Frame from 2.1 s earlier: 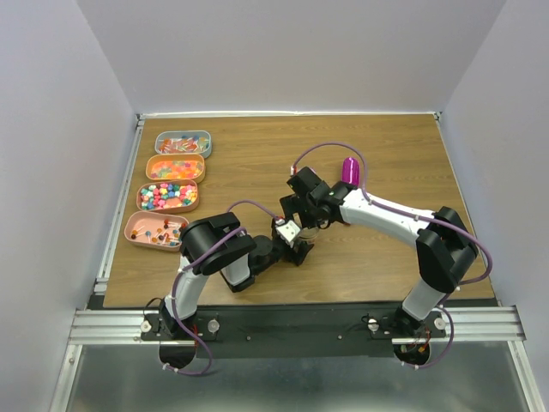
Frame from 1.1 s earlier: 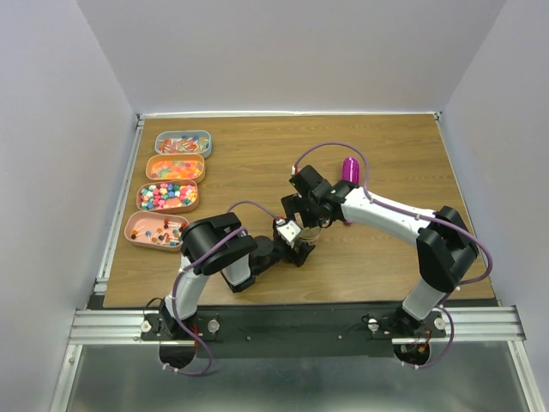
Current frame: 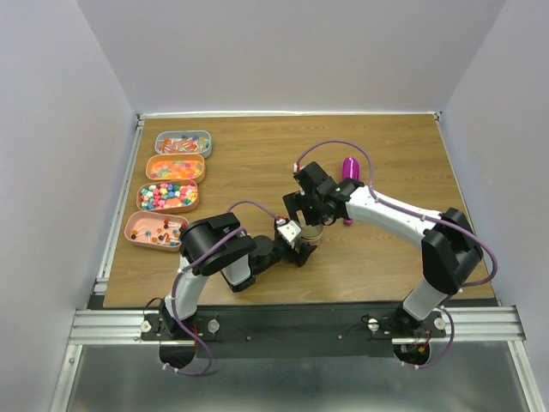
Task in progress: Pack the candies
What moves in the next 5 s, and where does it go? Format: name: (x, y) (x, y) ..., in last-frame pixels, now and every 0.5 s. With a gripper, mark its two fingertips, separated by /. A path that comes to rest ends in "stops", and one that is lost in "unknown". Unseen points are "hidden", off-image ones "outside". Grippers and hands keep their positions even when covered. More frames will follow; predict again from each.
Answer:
clear jar of candies: (310, 234) (310, 235) (305, 230) (303, 228) stops
gold jar lid: (311, 228) (311, 230) (318, 226) (341, 258) (347, 268) (350, 273) stops
robot's left gripper: (298, 227)/(314, 244) (298, 229)/(314, 245) (294, 224)/(311, 239) (293, 222)/(310, 236) (289, 222)/(308, 238) (271, 233)/(290, 250) (252, 188)/(276, 200) (236, 200)/(264, 208) (237, 207)/(265, 214) stops
robot's right gripper: (292, 228)/(318, 219) (294, 227)/(316, 221) (297, 228)/(323, 225) (293, 226)/(317, 222) (296, 215)/(321, 212) (303, 219)/(328, 216) (332, 261)/(361, 261) (339, 272)/(368, 275) (337, 274)/(366, 276) stops

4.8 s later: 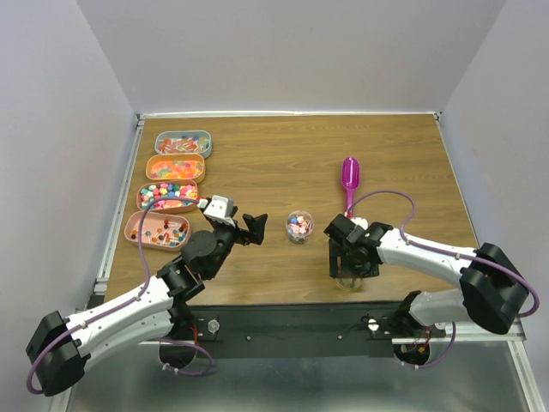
gold jar lid: (349, 276) (346, 273) (324, 226) (314, 217) (308, 217) (304, 219) stops
robot's left gripper: (238, 207)/(265, 214) (240, 207)/(267, 214) (251, 215)/(276, 227) (260, 238)/(281, 254) (269, 240)/(287, 258) (274, 239)/(291, 259) (275, 238)/(292, 259) (275, 238)/(292, 258) (275, 238)/(292, 258) (280, 234)/(297, 254) (286, 228)/(303, 248)
robot's right gripper: (336, 275)/(362, 275) (334, 272)/(360, 272) (309, 224)/(336, 219) (301, 215)/(326, 205) (295, 221)/(318, 211) (291, 225)/(314, 215) (290, 225)/(313, 214) (290, 227)/(312, 217) stops

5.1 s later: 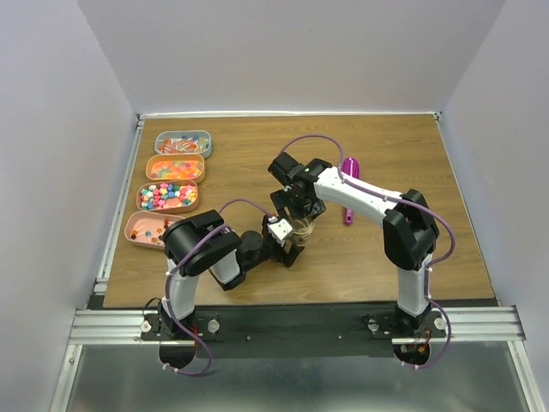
robot's right gripper: (289, 228)/(312, 219) (289, 228)/(312, 219) (288, 228)/(312, 220) (288, 226)/(313, 222) (287, 226)/(315, 225) (286, 224)/(314, 224) (286, 223)/(314, 223) (289, 218)/(318, 218) (304, 205)/(322, 206) (309, 212)/(318, 212) (310, 210)/(316, 210)

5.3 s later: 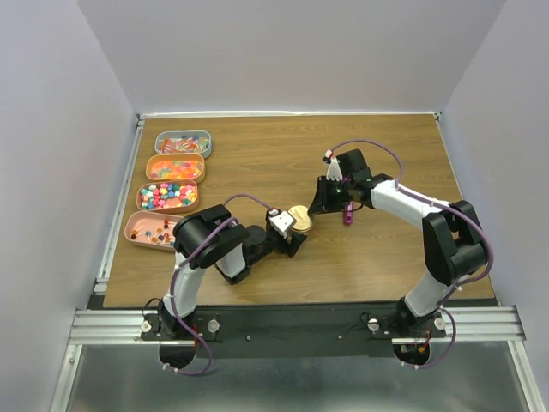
robot's right gripper: (308, 213)/(312, 213) (306, 233)/(306, 233) (312, 205)/(316, 206) (303, 206)/(307, 206) (307, 207)/(309, 206) (308, 206)/(311, 205) (306, 208)/(310, 207) (307, 223)/(308, 223) (315, 212)/(317, 212) (306, 201)/(311, 199) (304, 206)/(307, 205)

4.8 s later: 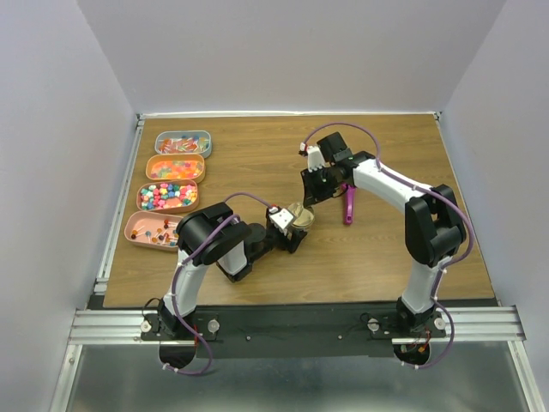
robot's right gripper: (304, 206)/(307, 205) (304, 208)/(307, 207) (310, 218)/(313, 218) (320, 216)/(325, 216) (305, 204)/(310, 202) (304, 207)/(307, 205) (315, 240)/(318, 240) (314, 197)/(320, 196) (303, 201)/(308, 199) (303, 199)/(307, 197) (303, 207)/(306, 205)

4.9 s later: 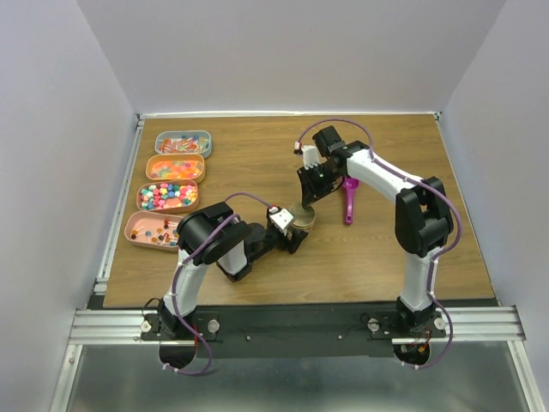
clear jar of candies: (301, 221) (301, 221) (301, 221) (301, 221) (301, 221) (300, 221) (300, 220) (301, 217) (304, 208) stops
gold jar lid: (302, 215) (302, 216) (301, 215) (302, 215) (302, 215) (300, 215) (301, 215) (302, 211) (304, 203) stops
robot's left gripper: (291, 217)/(307, 232) (291, 217)/(307, 233) (291, 217)/(307, 233) (291, 217)/(307, 233) (291, 217)/(306, 232) (291, 217)/(306, 233) (291, 217)/(307, 233) (290, 218)/(306, 234) (282, 228)/(300, 244) (260, 212)/(279, 226) (193, 192)/(217, 198)
robot's right gripper: (302, 207)/(306, 205) (311, 212)/(312, 211) (318, 222)/(321, 221) (307, 210)/(323, 208) (304, 208)/(310, 207) (311, 220)/(315, 219) (304, 213)/(306, 213) (299, 231)/(299, 231) (308, 236)/(308, 236) (323, 210)/(342, 208) (392, 185)/(426, 192)

